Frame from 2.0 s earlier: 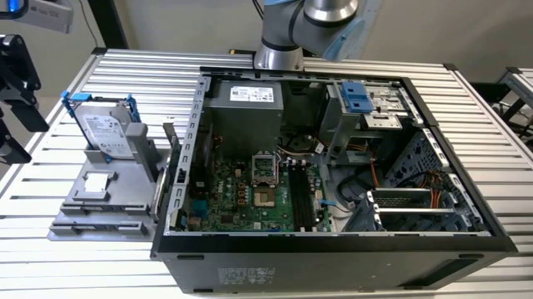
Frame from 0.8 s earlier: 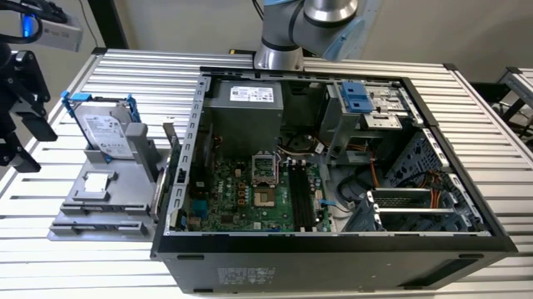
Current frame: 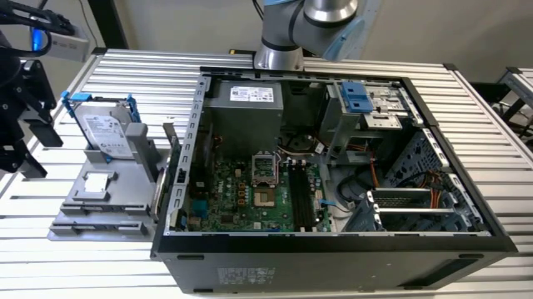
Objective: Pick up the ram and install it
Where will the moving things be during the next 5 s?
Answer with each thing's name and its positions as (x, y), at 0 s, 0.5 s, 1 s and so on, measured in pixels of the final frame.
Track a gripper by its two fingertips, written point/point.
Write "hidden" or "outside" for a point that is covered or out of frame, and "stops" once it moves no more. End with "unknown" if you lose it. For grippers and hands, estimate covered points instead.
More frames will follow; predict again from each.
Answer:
gripper: (56, 127)/(26, 182) (58, 129)/(28, 184) (61, 132)/(31, 187) (63, 135)/(34, 189) (66, 137)/(36, 190) (68, 139)/(39, 192) (70, 142)/(43, 195) (73, 144)/(46, 197) (76, 147)/(49, 200) (78, 150)/(52, 202) (80, 152)/(54, 204)

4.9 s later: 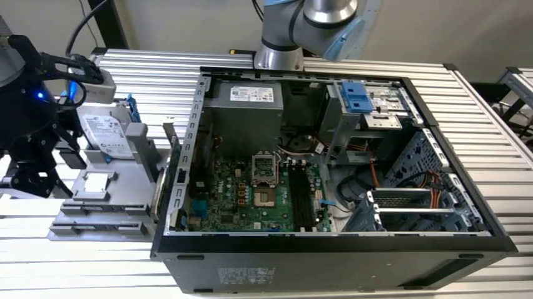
gripper: (80, 151)/(53, 204) (81, 153)/(55, 205) (83, 156)/(57, 208) (84, 158)/(60, 210) (86, 161)/(62, 213) (87, 164)/(63, 215) (88, 166)/(65, 218) (89, 169)/(66, 221) (90, 172)/(67, 223) (91, 174)/(68, 225) (93, 177)/(70, 228)

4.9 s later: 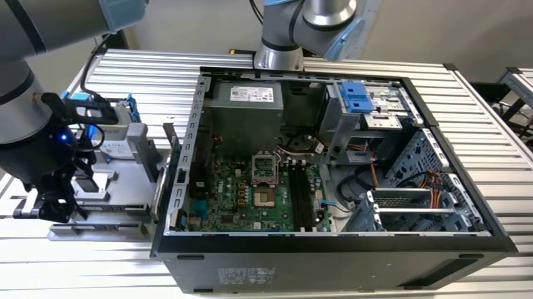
gripper: (92, 176)/(70, 227) (94, 179)/(73, 230) (97, 182)/(76, 233) (99, 186)/(78, 235) (101, 189)/(80, 238) (103, 192)/(82, 241) (104, 196)/(84, 245) (105, 200)/(86, 249) stops

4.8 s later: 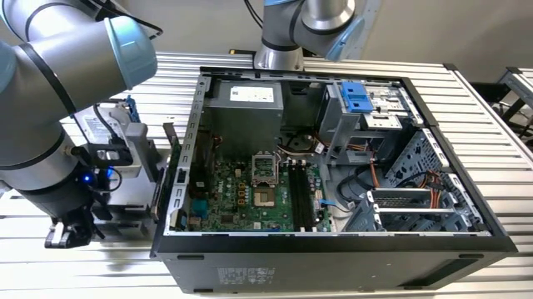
gripper: (106, 202)/(86, 251) (106, 202)/(86, 251) (102, 202)/(82, 251) (99, 200)/(79, 250) (98, 199)/(77, 249) (95, 199)/(74, 249) (94, 199)/(73, 249) (87, 226)/(87, 226) stops

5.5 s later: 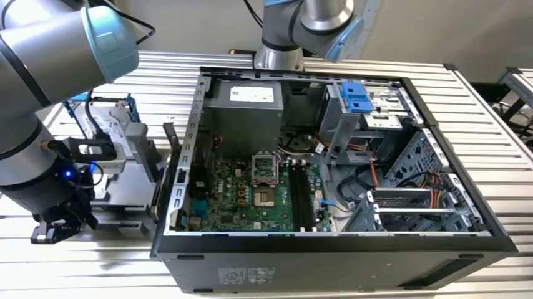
RAM stick: (98, 228) (92, 222) (87, 216) (81, 210) (77, 205) (72, 199) (66, 192) (60, 184) (53, 176) (44, 167) (35, 157)
gripper: (87, 226)/(87, 226) (83, 221)/(83, 221) (77, 214)/(77, 214) (71, 207)/(71, 207) (65, 201)/(65, 201) (62, 197)/(62, 197) (56, 191)/(56, 191) (48, 182)/(48, 182) (39, 172)/(39, 172) (29, 160)/(29, 160) (21, 151)/(21, 151)

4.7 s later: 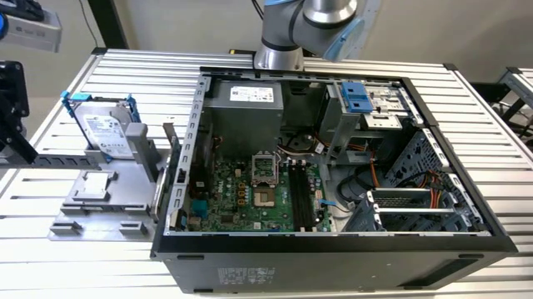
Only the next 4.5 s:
RAM stick: (39, 161) (32, 154) (28, 149) (29, 149) (34, 148) (45, 147) (61, 147) (77, 146) (94, 146) (108, 146)
gripper: (26, 156)/(26, 156) (18, 148)/(18, 148) (15, 144)/(15, 144) (15, 144)/(15, 144) (22, 143)/(22, 143) (34, 142)/(34, 142) (49, 142)/(49, 142) (66, 142)/(66, 142) (84, 142)/(84, 142) (102, 142)/(102, 142)

